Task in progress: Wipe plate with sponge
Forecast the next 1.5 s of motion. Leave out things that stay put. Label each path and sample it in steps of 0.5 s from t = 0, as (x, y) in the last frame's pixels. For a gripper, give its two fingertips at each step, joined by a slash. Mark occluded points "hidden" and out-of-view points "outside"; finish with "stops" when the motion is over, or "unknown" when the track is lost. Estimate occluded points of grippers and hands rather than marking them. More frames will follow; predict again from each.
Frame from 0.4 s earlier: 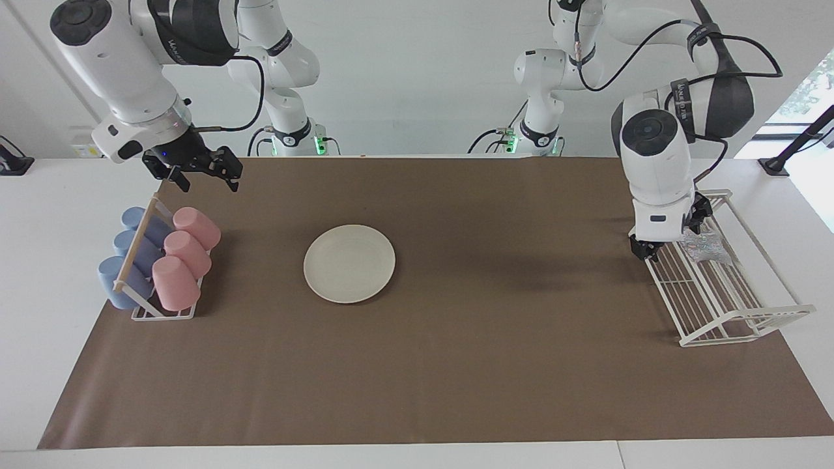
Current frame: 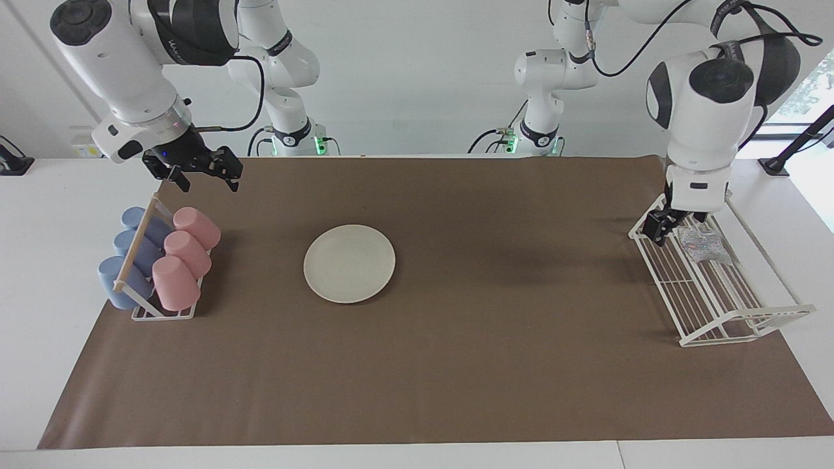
robot's left gripper: (662, 235)/(700, 214) (631, 194)/(669, 182) (617, 182)/(655, 176) (618, 176)/(657, 170)

